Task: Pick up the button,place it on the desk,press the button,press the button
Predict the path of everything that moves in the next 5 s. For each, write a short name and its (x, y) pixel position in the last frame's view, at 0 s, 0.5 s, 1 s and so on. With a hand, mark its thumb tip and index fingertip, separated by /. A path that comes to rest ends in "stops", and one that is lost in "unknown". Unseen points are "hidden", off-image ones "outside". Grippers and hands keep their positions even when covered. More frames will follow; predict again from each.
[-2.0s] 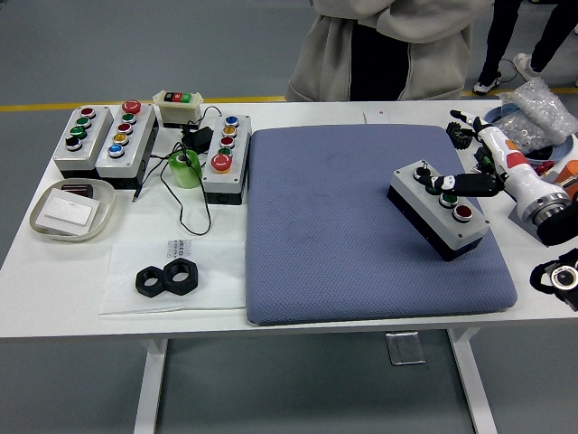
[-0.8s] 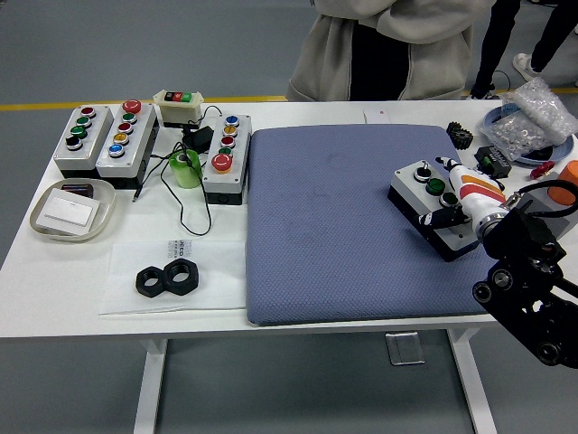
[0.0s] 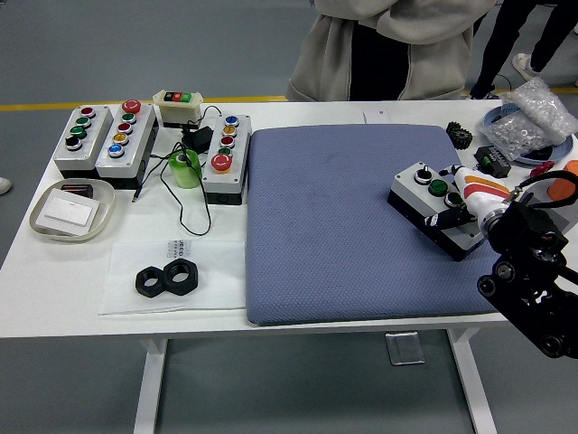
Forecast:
grey four-button control box: (442, 211) (431, 220) (421, 235) (419, 238) (420, 231) stops
white five-fingered robot hand: (422, 222)/(439, 173) (421, 236)/(424, 184) (420, 256)/(403, 200) (422, 259)/(394, 205) (424, 252)/(392, 200) (425, 251)/(390, 198) (424, 248)/(391, 189) (430, 225)/(417, 161) (490, 174)/(493, 128) (468, 212)/(475, 183) (452, 225)/(457, 199)

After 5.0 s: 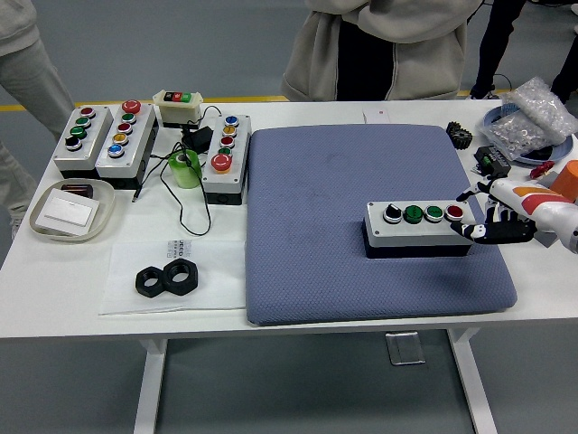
white five-fingered robot hand: (452, 225)/(457, 199) (448, 234)/(455, 209) (447, 240)/(456, 213) (448, 226)/(455, 201) (427, 225)/(431, 198) (425, 230)/(430, 203) (427, 236)/(435, 208) (430, 224)/(436, 196) (454, 193)/(463, 162) (481, 145)/(497, 101) (525, 104)/(551, 56)

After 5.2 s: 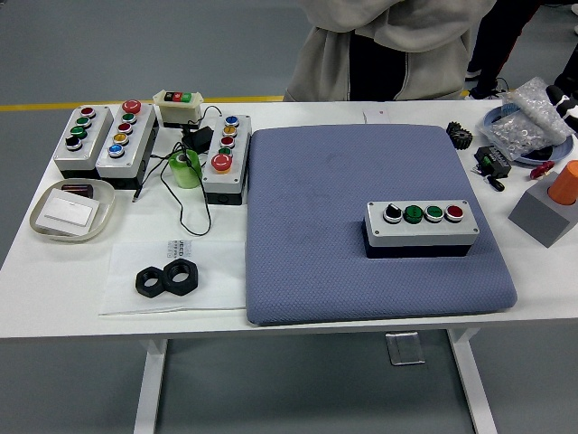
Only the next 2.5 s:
grey four-button control box: (421, 229) (421, 229) (421, 229) (421, 229) (424, 224) (434, 206)
white five-fingered robot hand: (550, 89)/(576, 43) outside (569, 156)/(568, 138) (570, 154)/(569, 137) (569, 150)/(568, 134) (569, 148)/(568, 132)
human hand on the left: outside outside outside (432, 41)/(438, 52) (384, 192)/(377, 231) (415, 158)/(396, 190)

